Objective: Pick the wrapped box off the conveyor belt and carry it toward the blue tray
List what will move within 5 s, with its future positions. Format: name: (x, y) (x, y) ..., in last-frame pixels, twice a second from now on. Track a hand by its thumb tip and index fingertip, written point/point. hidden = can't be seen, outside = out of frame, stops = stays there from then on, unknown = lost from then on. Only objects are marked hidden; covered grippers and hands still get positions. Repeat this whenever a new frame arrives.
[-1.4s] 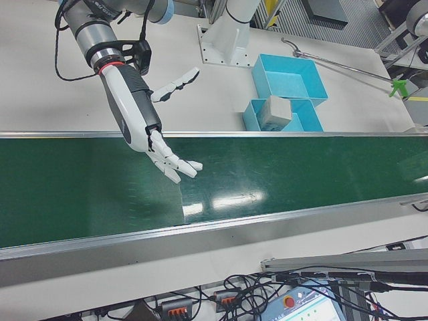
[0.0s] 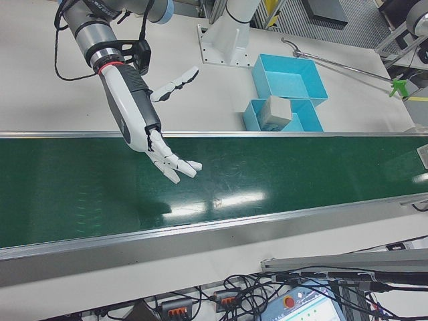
wrapped beige box: (427, 154) (426, 154) (424, 153) (423, 152) (419, 151) (415, 151) (410, 151) (404, 151) (398, 151) (392, 151) (384, 152)
white five-fingered robot hand: (197, 68)/(195, 175) (197, 68)/(195, 175) (197, 67)/(195, 175) (197, 67)/(195, 175) (200, 69)/(199, 172) (224, 81)/(230, 174) (250, 95)/(265, 176) (260, 103)/(273, 179) (266, 110)/(275, 182) (270, 111)/(277, 182) (272, 108)/(279, 180)

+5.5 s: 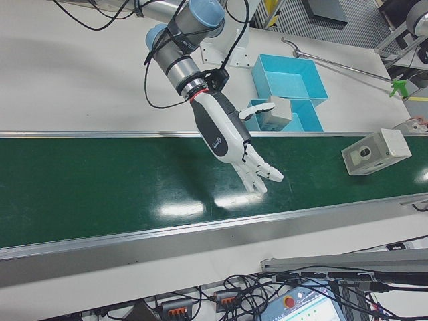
wrapped beige box: (377, 152) (368, 152) (359, 153) (350, 153) (341, 153) (332, 153) (322, 154) (311, 154) (300, 154) (292, 153) (284, 151)
white five-fingered robot hand: (274, 105)/(282, 179) (273, 104)/(281, 179) (273, 105)/(281, 179) (273, 105)/(280, 179) (273, 106)/(280, 179) (272, 107)/(279, 180) (271, 109)/(277, 181) (271, 113)/(278, 183) (272, 118)/(280, 185) (273, 122)/(290, 173) (274, 125)/(300, 161)

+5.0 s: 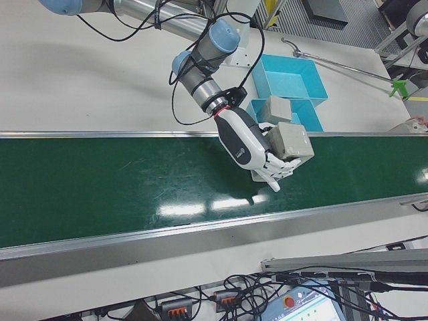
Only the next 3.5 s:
wrapped beige box: (284, 151) (296, 119) (308, 86) (320, 94) (332, 105) (343, 115) (326, 117) (309, 118)
white five-fingered robot hand: (274, 125)/(300, 160) (290, 94)/(307, 135) (305, 63)/(315, 110) (314, 66)/(329, 115) (322, 71)/(343, 122) (330, 74)/(357, 128) (330, 67)/(361, 116) (330, 60)/(365, 105)

